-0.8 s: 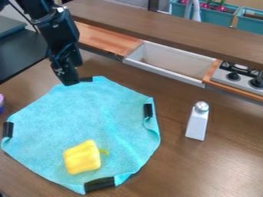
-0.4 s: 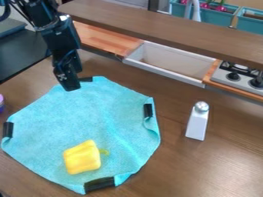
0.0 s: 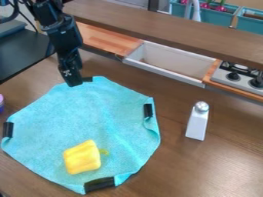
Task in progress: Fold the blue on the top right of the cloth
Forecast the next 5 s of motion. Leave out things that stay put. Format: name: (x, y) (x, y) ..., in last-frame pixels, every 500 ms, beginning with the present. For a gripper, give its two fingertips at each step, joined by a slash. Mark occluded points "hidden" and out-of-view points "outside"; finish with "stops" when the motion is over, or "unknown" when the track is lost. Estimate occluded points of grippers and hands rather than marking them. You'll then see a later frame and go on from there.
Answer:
black robot gripper: (76, 85)/(79, 69) (78, 79)/(81, 63) (80, 76)/(81, 61) (81, 78)/(82, 63) (84, 80)/(85, 65) (87, 83)/(87, 68) (87, 84)/(88, 72) (88, 85)/(88, 76) (88, 86)/(89, 80) (89, 79)/(90, 75) (88, 93)/(89, 90)

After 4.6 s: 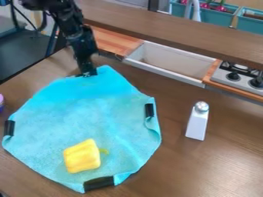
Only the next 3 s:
blue cloth with black taped corners: (85, 129) (86, 136) (86, 143) (86, 150) (85, 154) stops
black robot gripper: (90, 76)/(90, 73) (87, 97)/(89, 94) (85, 118)/(87, 115) (85, 145)/(87, 141) (86, 166)/(91, 157) (87, 171)/(99, 150) (88, 174)/(104, 146)

